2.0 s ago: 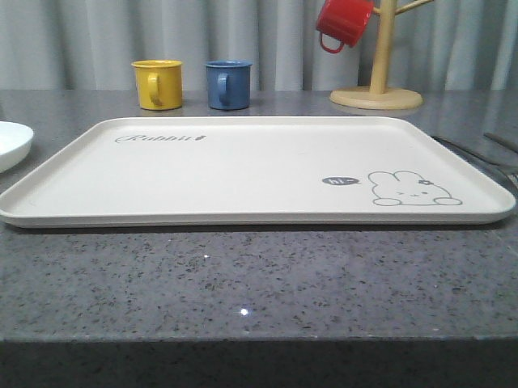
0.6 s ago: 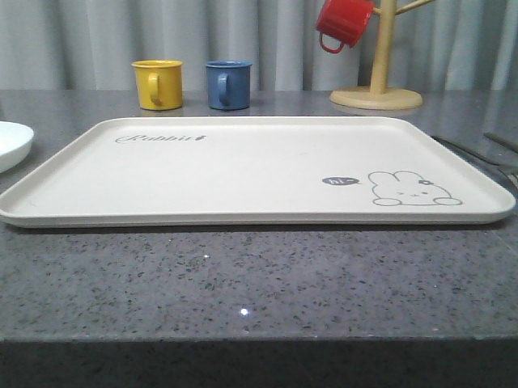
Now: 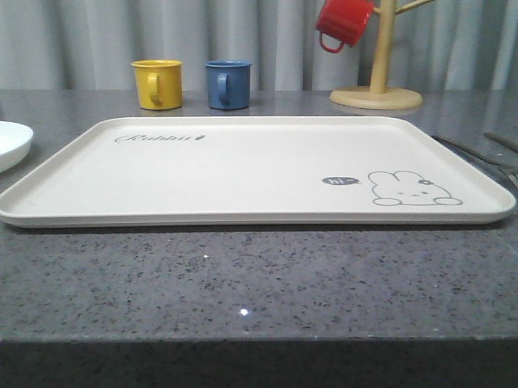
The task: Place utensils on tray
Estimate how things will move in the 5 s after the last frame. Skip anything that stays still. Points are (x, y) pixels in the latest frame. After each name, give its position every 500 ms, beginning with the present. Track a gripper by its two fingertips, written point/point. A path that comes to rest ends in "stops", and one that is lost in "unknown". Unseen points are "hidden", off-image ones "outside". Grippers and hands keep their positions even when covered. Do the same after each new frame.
white plate: (13, 145) (13, 145) (13, 145) (13, 145) (13, 145) (13, 145) (13, 145) (12, 144) (13, 125) (33, 41) (121, 63)
robot's left gripper: outside outside outside outside outside outside outside outside outside (25, 24)/(26, 25) (184, 44)/(185, 44)

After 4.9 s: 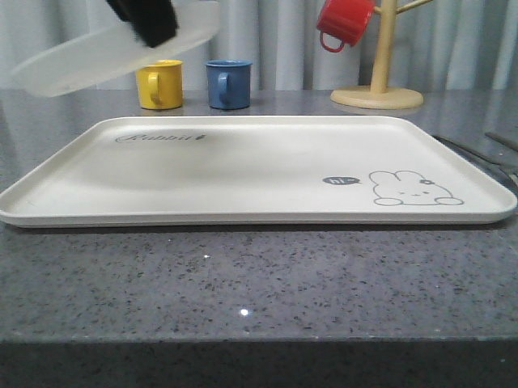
white plate: (116, 50) (144, 122) (159, 162) stops
robot's left gripper: (160, 26)/(161, 26) (210, 138)/(210, 139) (197, 140)/(215, 156) (205, 0)/(208, 1) outside outside outside outside stops
robot's right gripper: outside outside outside outside outside outside outside outside outside outside (502, 136)/outside

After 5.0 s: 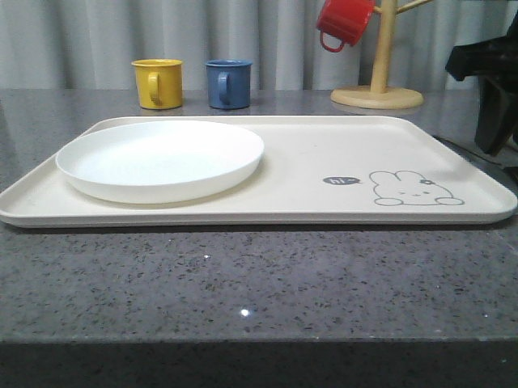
metal fork: (488, 161) (488, 161) (488, 158) (481, 91) (358, 135) (314, 174) stops
pair of metal chopsticks: (503, 142) hidden hidden (503, 142) (503, 142) (503, 142) (503, 142) (503, 142) (503, 142) (502, 142) (451, 139)
robot's right gripper: (501, 137)/outside (483, 160)/outside (498, 160)/(505, 160) (499, 94)/(507, 95) (352, 118)/(359, 119) (318, 156)/(324, 157) (302, 138)/(334, 146) (420, 73)/(458, 77) outside outside outside

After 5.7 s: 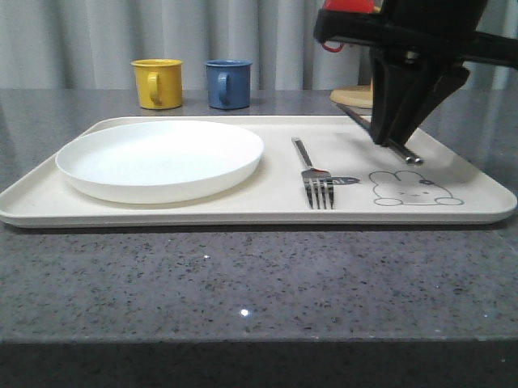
pair of metal chopsticks: (382, 136) (380, 159) (378, 174) stops
robot's right gripper: (393, 126)/(409, 128) (380, 156)/(397, 158) (370, 167)/(400, 171) (470, 79)/(516, 83) outside outside outside outside (461, 85)/(469, 86) (429, 149)/(437, 150) (413, 155)/(450, 160)

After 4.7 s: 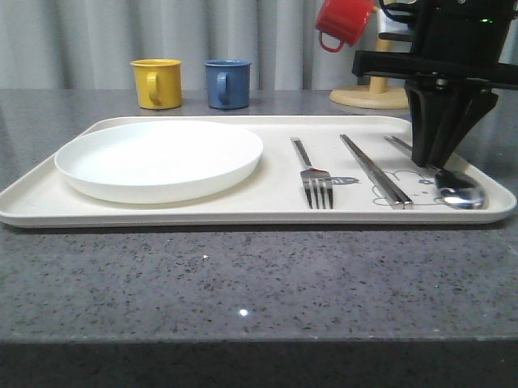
robot's right gripper: (424, 155)/(439, 157) (414, 114)/(453, 119) outside outside outside outside outside outside outside outside outside

